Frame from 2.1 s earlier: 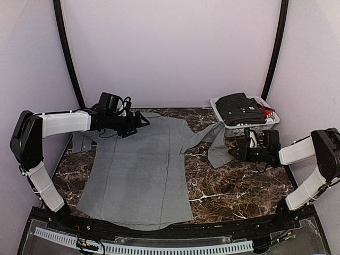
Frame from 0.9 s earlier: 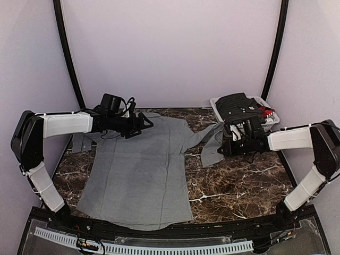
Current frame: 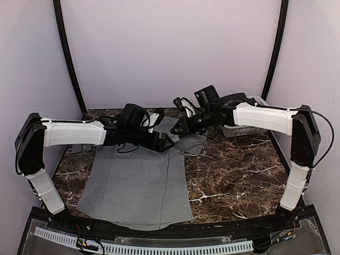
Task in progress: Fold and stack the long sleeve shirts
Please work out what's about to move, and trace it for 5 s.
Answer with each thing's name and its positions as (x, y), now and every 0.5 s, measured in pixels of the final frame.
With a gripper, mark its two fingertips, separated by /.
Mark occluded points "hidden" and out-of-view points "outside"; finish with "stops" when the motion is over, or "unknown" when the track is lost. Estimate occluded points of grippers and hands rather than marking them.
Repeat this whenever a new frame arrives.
grey long sleeve shirt: (140, 168) (140, 168) (139, 168) (138, 169) (137, 170) (137, 168) (138, 166) (143, 164) (155, 160) (158, 162) (158, 163)
robot's left gripper: (160, 141)/(174, 145) (164, 136)/(171, 139) (162, 136)/(163, 136) (137, 155)/(138, 155) (137, 150)/(138, 150) (146, 104)/(146, 104) (159, 90)/(160, 89) (156, 87)/(156, 87) (156, 91)/(156, 90) (151, 111)/(151, 110) (145, 113)/(145, 112)
robot's right gripper: (171, 132)/(171, 132) (167, 133)/(167, 133) (169, 128)/(175, 127) (185, 127)/(192, 126) (190, 138)/(196, 138) (188, 161)/(194, 160) (170, 154)/(171, 154) (175, 152)/(175, 152) (191, 142)/(193, 142) (203, 147)/(208, 147) (222, 179)/(227, 179)

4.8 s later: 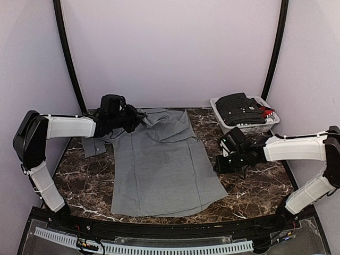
grey long sleeve shirt: (158, 163) (158, 163) (158, 162) (157, 162) (155, 159) (149, 161) (147, 161) stops
robot's left gripper: (145, 117)/(145, 116) (145, 113)/(145, 112) (146, 109)/(146, 108) (147, 102)/(147, 102) (136, 94)/(136, 93) (119, 106)/(120, 105) (116, 103)/(116, 102) (113, 102)/(113, 101) (109, 101)/(109, 100) stops
robot's right gripper: (215, 168)/(219, 168) (226, 187)/(231, 187) (224, 193)/(228, 193) (226, 188)/(226, 188) (211, 181)/(211, 181) (196, 194)/(196, 194) (191, 196)/(191, 196) (189, 196)/(189, 196) (187, 197)/(187, 197) (184, 199)/(184, 199) (181, 200)/(181, 200)

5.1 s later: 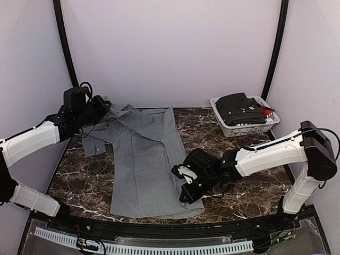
robot's left gripper: (110, 104)/(110, 104) (109, 120)/(110, 119) (104, 125)/(104, 124) (110, 132)/(111, 132) (153, 139)/(153, 139) (186, 171)/(187, 170) (177, 182)/(188, 178) (156, 163)/(166, 158) (155, 170)/(166, 165) (158, 168)/(167, 162) (162, 160)/(172, 153)
robot's right gripper: (181, 201)/(181, 201) (180, 202)/(180, 202) (181, 202)/(181, 202) (178, 202)/(183, 199) (189, 155)/(197, 154) (194, 160)/(201, 159) (196, 166)/(204, 164) (193, 179)/(201, 175) (193, 190)/(201, 186) (194, 184)/(194, 184) (198, 160)/(198, 160)

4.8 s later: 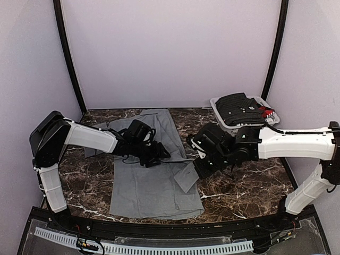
robot's left gripper: (161, 163)/(170, 156) (163, 157)/(171, 150) (153, 155)/(160, 149) (146, 153)/(154, 148) (147, 151)/(153, 147) (150, 149)/(151, 149) (149, 145)/(149, 145) (141, 144)/(141, 144) (137, 146)/(142, 143) (133, 142)/(139, 138) (134, 142)/(140, 139)
robot's right gripper: (197, 168)/(197, 168) (193, 172)/(193, 172) (187, 188)/(187, 188) (181, 192)/(181, 192) (180, 192)/(180, 192) (181, 192)/(181, 192) (179, 197)/(179, 197) (171, 202)/(172, 200) (178, 174)/(181, 172) (185, 189)/(189, 187) (184, 195)/(190, 191)

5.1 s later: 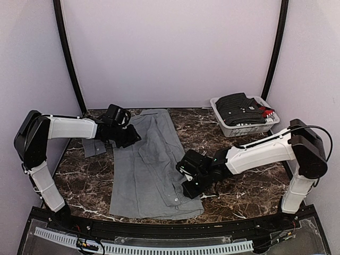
robot's left gripper: (135, 142)/(140, 139) (136, 142)/(141, 138) (137, 141)/(142, 138) (138, 141)/(143, 138) (138, 141)/(144, 138) (139, 140)/(144, 137) (139, 140)/(144, 137) (139, 140)/(145, 137) (146, 140)/(152, 137) (152, 146)/(157, 144) (149, 146)/(152, 145)
robot's right gripper: (185, 195)/(190, 192) (189, 191)/(189, 191) (190, 190)/(190, 190) (187, 195)/(192, 193) (187, 197)/(191, 195) (188, 194)/(188, 194) (189, 194)/(189, 194) (191, 194)/(191, 194) (196, 198)/(196, 198) (200, 203)/(200, 203) (175, 159)/(177, 158)

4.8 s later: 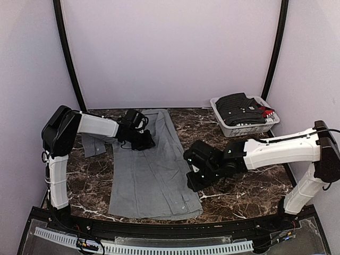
grey long sleeve shirt: (147, 165) (145, 164) (143, 165) (143, 165) (143, 165) (143, 165) (146, 164) (157, 163) (168, 163) stops
robot's left gripper: (150, 147)/(154, 145) (147, 146)/(150, 145) (144, 149)/(146, 148) (141, 149)/(143, 148) (155, 124)/(157, 122) (151, 132)/(154, 131) (148, 126)/(152, 124) (140, 123)/(145, 121) (100, 140)/(106, 136) (98, 156)/(105, 152) (101, 154)/(106, 151)
robot's right gripper: (189, 184)/(194, 182) (157, 140)/(157, 140) (153, 135)/(155, 136) (160, 129)/(162, 130) (164, 144)/(164, 144) (171, 150)/(171, 150) (176, 149)/(177, 149) (194, 147)/(195, 147) (188, 139)/(194, 140) (189, 104)/(200, 105) (202, 94)/(219, 97)

